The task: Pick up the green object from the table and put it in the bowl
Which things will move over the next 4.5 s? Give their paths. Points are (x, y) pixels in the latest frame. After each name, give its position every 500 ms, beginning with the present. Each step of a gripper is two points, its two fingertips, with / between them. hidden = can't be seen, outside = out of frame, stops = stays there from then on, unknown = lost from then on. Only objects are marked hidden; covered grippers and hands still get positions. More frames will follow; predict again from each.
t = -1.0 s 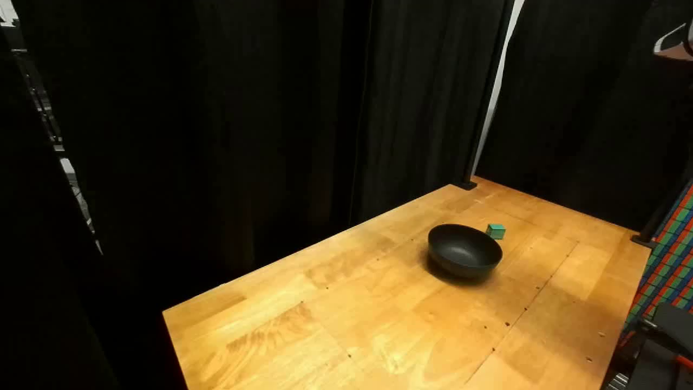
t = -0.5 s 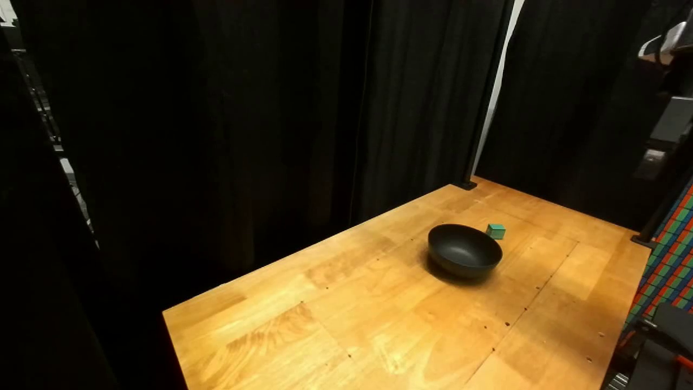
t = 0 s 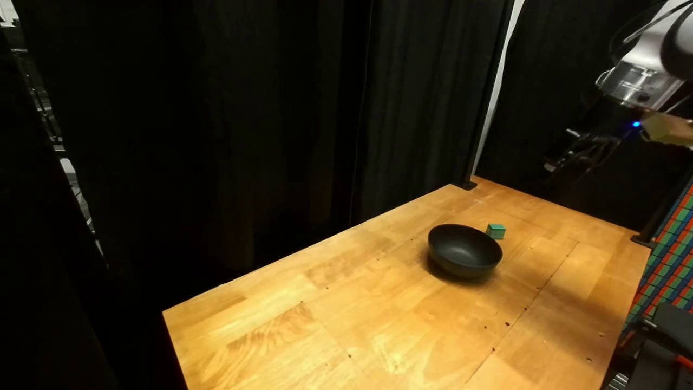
green block: (496, 231) (496, 231) (496, 231) (495, 224) (499, 223) (499, 223) (497, 221) (493, 218) (483, 208) (473, 257)
gripper: (570, 180)/(545, 181) (530, 212)/(500, 210) (497, 225)/(469, 221) (499, 217)/(471, 213) (505, 215)/(476, 211) (511, 216)/(481, 212) (507, 222)/(488, 220) (504, 218)/(488, 216) (494, 208)/(476, 205) (506, 229)/(476, 222)

